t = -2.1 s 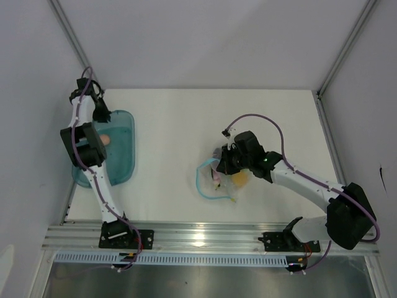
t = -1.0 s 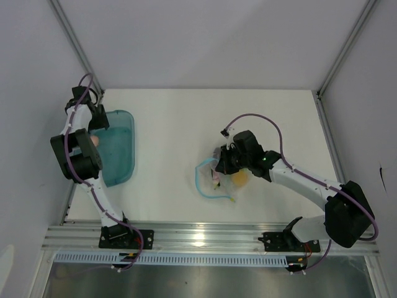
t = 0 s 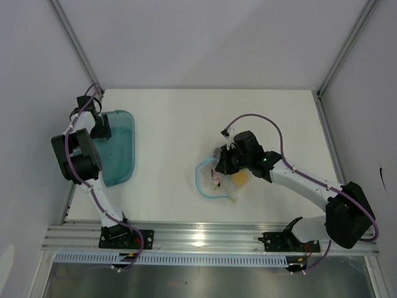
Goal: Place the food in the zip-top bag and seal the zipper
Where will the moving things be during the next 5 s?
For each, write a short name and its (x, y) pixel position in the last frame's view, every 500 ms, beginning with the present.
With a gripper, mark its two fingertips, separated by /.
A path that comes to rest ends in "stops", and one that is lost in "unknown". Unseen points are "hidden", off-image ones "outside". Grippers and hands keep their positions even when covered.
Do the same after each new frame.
robot's left gripper: (90, 142)/(107, 139) (90, 136)/(107, 133) (89, 138)/(105, 135) (89, 138)/(105, 134) (90, 134)/(106, 132) (92, 131)/(108, 130) (92, 129)/(108, 129) (92, 131)/(107, 130) (93, 130)/(105, 129) (94, 129)/(105, 129) (95, 133)/(105, 132)

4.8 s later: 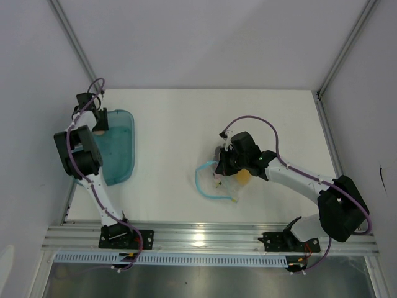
robot's left gripper: (95, 130)/(105, 130) (102, 138)/(102, 138) (94, 135)/(107, 133) (92, 130)/(107, 128) (93, 133)/(106, 131) (92, 135)/(105, 134) (90, 132)/(104, 131) (90, 131)/(104, 130) (91, 130)/(103, 129) (92, 133)/(104, 133) (93, 137)/(104, 136)

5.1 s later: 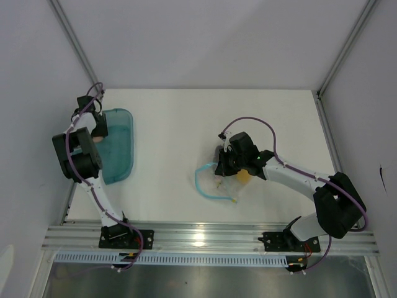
brown egg: (97, 137) (97, 135) (97, 132) (97, 129) (99, 128) (100, 129) (98, 133) (98, 140) (95, 147) (98, 151) (100, 150)
robot's left gripper: (93, 138)/(104, 137) (96, 136)/(98, 136) (91, 138)/(103, 136) (92, 132)/(107, 130) (93, 130)/(107, 129) (92, 127)/(105, 126) (93, 130)/(107, 129) (93, 134)/(108, 133) (92, 144)/(109, 141) (89, 150)/(107, 145) (91, 156)/(108, 151)

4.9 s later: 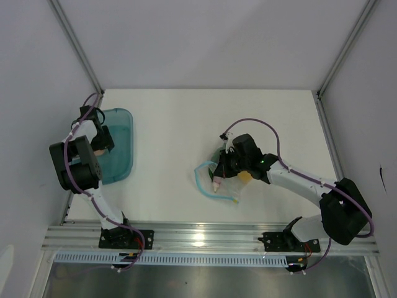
brown egg: (99, 150) (102, 151) (102, 150) (102, 149) (107, 144) (120, 140) (161, 136) (184, 150) (194, 159) (204, 176) (205, 177)
clear zip-top bag with blue zipper: (222, 174) (222, 174) (222, 174) (222, 174) (222, 173) (221, 169) (217, 164) (208, 164) (205, 163) (202, 164) (203, 166)
orange toy fruit: (245, 176) (245, 176) (245, 176) (245, 176) (244, 174) (241, 173) (234, 174) (224, 178) (220, 180) (215, 184) (218, 186)
purple toy eggplant: (218, 179) (218, 179) (218, 179) (218, 179) (217, 177) (215, 172) (209, 167) (200, 168) (198, 167) (196, 167) (196, 171)
dark green toy pepper: (215, 167) (215, 167) (215, 167) (215, 167) (214, 167) (211, 163) (206, 160) (197, 161) (199, 158) (197, 159) (199, 163)
light green toy vegetable: hidden hidden hidden hidden hidden (234, 167) (232, 167) (223, 172) (219, 174) (216, 176) (214, 179)
robot's left gripper: (91, 157)/(108, 151) (92, 154)/(108, 148) (97, 156)/(109, 152) (98, 156)/(108, 153) (95, 149)/(105, 145) (117, 143)/(127, 138) (159, 143)/(167, 141) (183, 156)/(190, 157) (190, 163)/(198, 164) (181, 148)/(196, 154) (171, 144)/(189, 149)
robot's right gripper: (214, 174)/(214, 174) (214, 174)/(214, 174) (214, 174)/(214, 174) (214, 174)/(214, 174) (214, 174)/(214, 174) (212, 164)/(212, 164) (208, 154)/(208, 154) (200, 155)/(200, 155) (201, 151)/(201, 151) (205, 146)/(205, 146) (209, 153)/(209, 153)

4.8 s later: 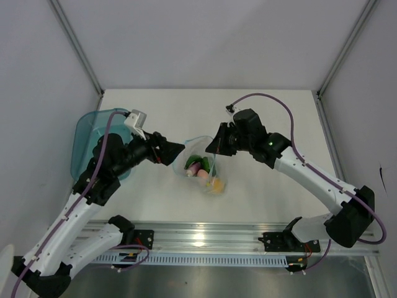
brown egg: (203, 176) (208, 180) (214, 183) (212, 183) (209, 183) (210, 183) (209, 184) (209, 190) (210, 194) (212, 195) (216, 192)
clear zip-top bag with blue zipper: (201, 165) (205, 167) (210, 169) (207, 168) (201, 168) (203, 168) (203, 167) (206, 171) (210, 176) (213, 181) (212, 183)
orange toy fruit: (215, 186) (222, 187) (227, 188) (221, 186) (217, 185) (218, 185) (218, 189) (218, 198) (218, 204) (220, 206) (225, 202)
purple toy eggplant: (194, 169) (199, 173) (204, 176) (201, 177) (197, 177) (199, 175) (200, 173) (203, 178) (205, 182) (208, 183) (209, 183)
dark green toy pepper: (196, 161) (202, 165) (208, 169) (198, 170) (190, 170) (191, 169) (196, 163) (203, 166) (208, 169) (210, 170) (205, 174)
light green toy vegetable: (213, 178) (216, 181) (218, 185) (211, 188) (205, 188) (205, 188) (206, 191) (207, 199) (210, 205) (212, 208) (214, 204)
robot's left gripper: (167, 138)/(184, 145) (180, 154)/(193, 159) (197, 158)/(197, 158) (190, 155)/(190, 155) (188, 153)/(188, 153) (188, 152)/(188, 152) (167, 144)/(182, 156) (196, 143)/(197, 171) (223, 148)/(214, 174) (231, 165)/(219, 187) (222, 171)/(221, 175)
robot's right gripper: (206, 150)/(206, 150) (210, 155)/(210, 155) (213, 156)/(214, 156) (225, 165)/(236, 161) (223, 182)/(232, 175) (230, 173)/(230, 173) (224, 171)/(224, 171) (220, 181)/(220, 181) (220, 184)/(220, 184) (222, 185)/(222, 185) (225, 184)/(226, 184)

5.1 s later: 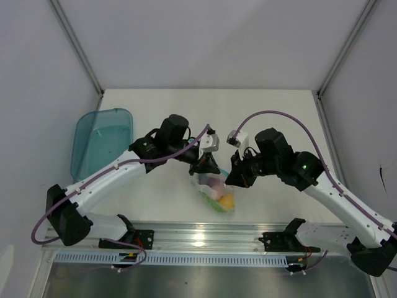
brown egg: (217, 192) (212, 188) (211, 188) (212, 189) (212, 192) (213, 194) (212, 193) (211, 194) stops
clear zip-top bag with blue zipper: (212, 183) (206, 181) (204, 181) (204, 181) (203, 185) (202, 188) (198, 189) (197, 188) stops
orange toy fruit: (226, 201) (224, 193) (223, 190) (224, 191) (225, 195) (225, 197) (224, 194) stops
purple toy eggplant: (209, 183) (200, 183) (199, 184) (198, 184) (198, 189) (198, 193) (198, 195) (197, 196) stops
dark green toy pepper: (204, 174) (193, 179) (192, 180) (192, 181) (189, 186) (187, 191) (184, 196) (183, 195) (182, 193) (182, 191) (182, 188)
robot's left gripper: (220, 171)/(220, 172) (211, 175)/(211, 175) (209, 173)/(209, 173) (209, 173)/(209, 173) (209, 175)/(209, 175) (210, 175)/(210, 175) (207, 169)/(210, 179) (217, 155)/(220, 166) (217, 160)/(220, 169) (219, 165)/(219, 167) (219, 166)/(219, 166)
robot's right gripper: (226, 182)/(226, 181) (229, 172)/(233, 169) (219, 173)/(222, 169) (220, 169)/(224, 163) (222, 168)/(225, 162) (221, 168)/(222, 165) (221, 170)/(221, 170) (213, 173)/(213, 173) (212, 172)/(212, 172) (212, 172)/(212, 172) (216, 169)/(216, 169)

